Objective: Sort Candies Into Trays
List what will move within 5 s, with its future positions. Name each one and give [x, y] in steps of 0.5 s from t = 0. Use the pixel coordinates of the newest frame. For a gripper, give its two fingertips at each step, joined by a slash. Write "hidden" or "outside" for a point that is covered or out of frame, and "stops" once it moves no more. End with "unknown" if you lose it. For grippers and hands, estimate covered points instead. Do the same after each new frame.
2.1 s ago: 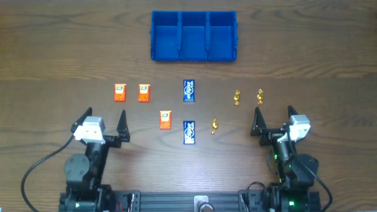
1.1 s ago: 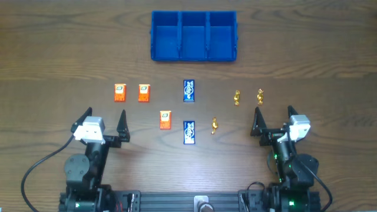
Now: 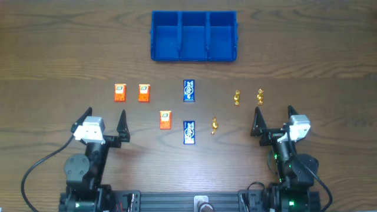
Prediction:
orange Tic Tac box: [120, 92] [120, 92] [120, 92] hidden hidden hidden [130, 51] hidden [167, 47] stops
robot's left gripper: [95, 104]/[127, 110] [96, 105]/[127, 110] [92, 76]/[124, 80] [111, 88]/[136, 91] [112, 89]/[132, 92] [117, 89]/[128, 90] [125, 70]/[134, 71] [162, 13]/[172, 14] [158, 27]/[178, 28] [125, 45]/[158, 46] [134, 87]/[159, 88]

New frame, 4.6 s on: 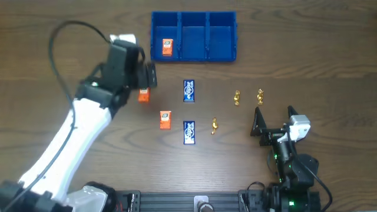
orange Tic Tac box: [144, 93] hidden hidden hidden hidden hidden hidden [167, 48] stops
robot's left gripper: [126, 64]/[156, 64] [135, 90]/[159, 90] [141, 92]/[156, 92] [145, 88]/[154, 88] [158, 16]/[169, 16] [161, 27]/[170, 26] [158, 43]/[184, 44] [157, 120]/[179, 120] [163, 121]/[182, 120] [167, 118]/[176, 118] [166, 64]/[176, 63]

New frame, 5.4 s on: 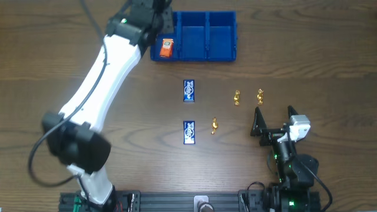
robot's left gripper: [160, 11]/[171, 11] [163, 29]/[175, 30] outside [59, 83]/[101, 85] [90, 105]/[122, 108] stops
robot's right gripper: [258, 108]/[288, 107] [258, 108]/[288, 107] [258, 108]/[288, 107] [258, 108]/[288, 107] [258, 108]/[288, 107] [258, 108]/[288, 107] [249, 105]/[277, 99] [204, 101]/[232, 97] [178, 134]/[206, 130] [179, 134]/[203, 132] [185, 133]/[192, 133]

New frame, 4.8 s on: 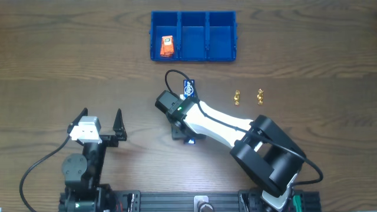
blue Eclipse gum pack: [189, 132] hidden hidden hidden [194, 44] [194, 44] [194, 44] hidden hidden [194, 44] [193, 44]
robot's right gripper: [183, 133]/[196, 133] [187, 119]/[195, 119] [195, 16]/[204, 17] [189, 26]/[198, 26] [183, 31]/[206, 30] [181, 96]/[202, 95] [184, 97]/[195, 97] [183, 88]/[191, 88] [195, 21]/[204, 21] [193, 31]/[202, 31] [184, 31]/[207, 31]

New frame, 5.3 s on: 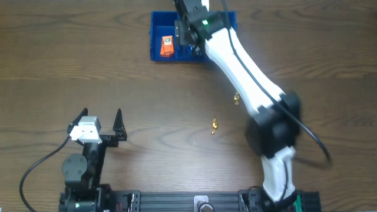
gold-wrapped candy: [214, 125] [214, 125] [214, 125] hidden hidden hidden hidden hidden hidden hidden [222, 52]
robot's right gripper: [185, 32]/[210, 32] [213, 113]/[237, 113] [206, 122]/[227, 123] [205, 125]/[223, 126] [207, 126]/[221, 126] [210, 125]/[217, 126] [212, 125]/[216, 125] [234, 25]/[239, 26] [224, 28]/[228, 28] [218, 31]/[235, 31] [233, 97]/[251, 98]

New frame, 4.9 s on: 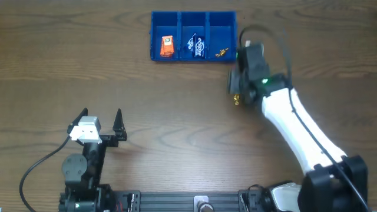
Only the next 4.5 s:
gold-wrapped candy: [237, 98] hidden hidden hidden hidden hidden hidden [217, 47] stops
robot's right gripper: [234, 80]/[252, 82] [230, 97]/[246, 98] [231, 97]/[245, 98] [234, 97]/[242, 98] [226, 90]/[230, 90] [226, 23]/[231, 23] [221, 30]/[230, 30] [254, 53]/[273, 56] [252, 93]/[268, 96] [255, 95]/[269, 99]

